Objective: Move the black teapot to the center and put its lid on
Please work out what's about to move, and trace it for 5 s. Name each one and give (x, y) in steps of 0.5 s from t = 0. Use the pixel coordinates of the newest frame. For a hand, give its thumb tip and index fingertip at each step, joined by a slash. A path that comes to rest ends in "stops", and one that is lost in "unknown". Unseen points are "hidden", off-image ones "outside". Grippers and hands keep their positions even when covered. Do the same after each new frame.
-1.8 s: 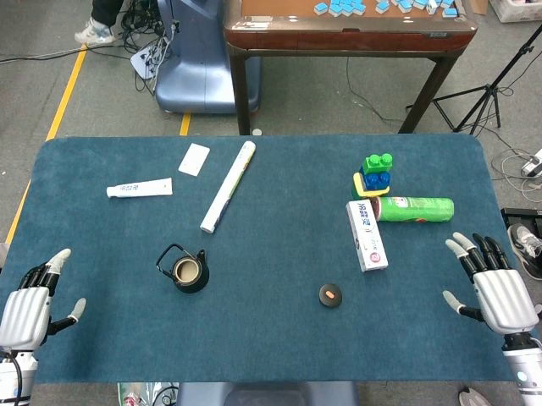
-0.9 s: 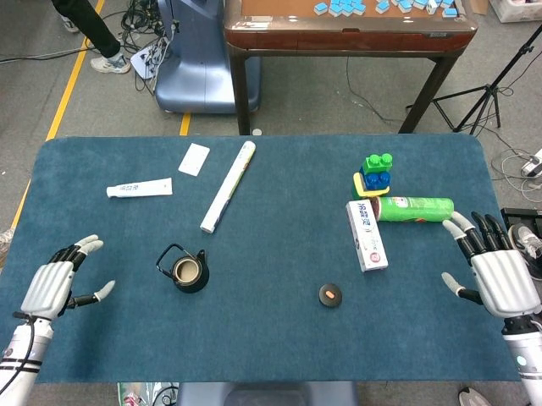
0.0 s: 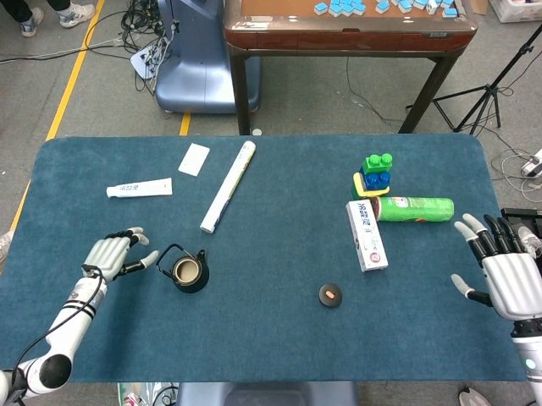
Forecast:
black teapot: (187, 271) (187, 271) (197, 276) (197, 275) (192, 274) (191, 268) (214, 261) (243, 261) (253, 259) (261, 260) (265, 261)
left robot hand: (158, 252)/(147, 243) (173, 255)/(162, 253) (186, 271)/(176, 258) (187, 271)/(180, 259) (187, 270)/(181, 260) (193, 264)/(185, 258) (215, 255)/(206, 251) (243, 251)/(235, 247) (258, 254)/(253, 248) (263, 254)/(258, 248) (262, 252)/(257, 244)
right robot hand: (452, 276)/(456, 223) (458, 277)/(462, 224) (462, 277)/(468, 225) (465, 277)/(471, 225) (465, 277)/(473, 225) (464, 277)/(472, 224) (465, 279)/(473, 226) (470, 281)/(479, 228) (478, 284)/(488, 232) (483, 286)/(494, 234) (483, 287)/(494, 234)

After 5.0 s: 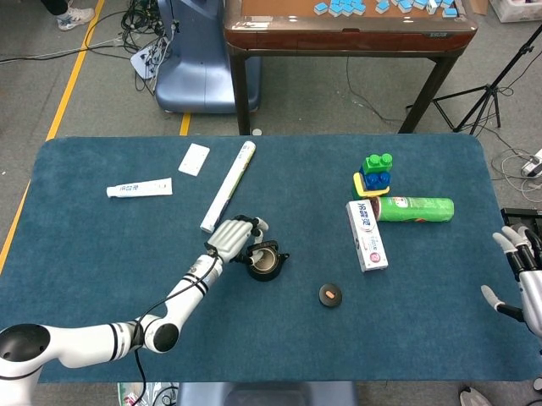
left robot hand: (262, 252)/(257, 244) (262, 261)/(269, 214) (226, 254)/(230, 203) (180, 255)/(177, 202) (124, 269)/(114, 215) (106, 290)/(92, 236) (102, 297)/(88, 243) (100, 298)/(85, 245) stops
right robot hand: (483, 287)/(494, 234) (481, 286)/(492, 233) (459, 285)/(462, 236) (427, 288)/(420, 243) (383, 296)/(364, 261) (352, 309)/(330, 282) (344, 306)/(321, 283) (340, 306)/(318, 284) (338, 304)/(316, 284) (335, 303)/(314, 284) (330, 299)/(310, 279)

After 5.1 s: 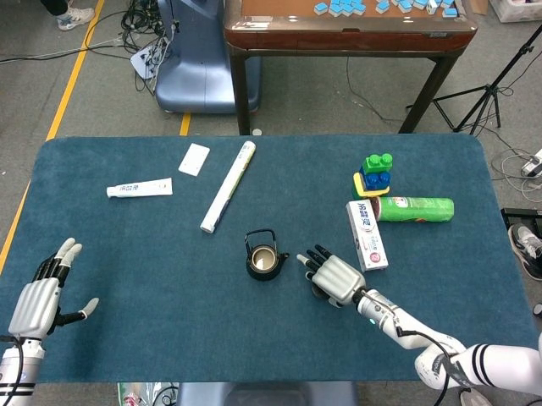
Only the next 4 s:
round black teapot lid with orange knob: (324, 288) (296, 265) (271, 257) (264, 258) stops
right robot hand: (329, 299)/(309, 277) (302, 276)/(282, 253) (278, 268)/(257, 246) (272, 266)/(251, 245) (270, 266)/(247, 246) (277, 259)/(254, 234) (328, 248)/(312, 213) (406, 259)/(402, 220) (451, 279)/(453, 239)

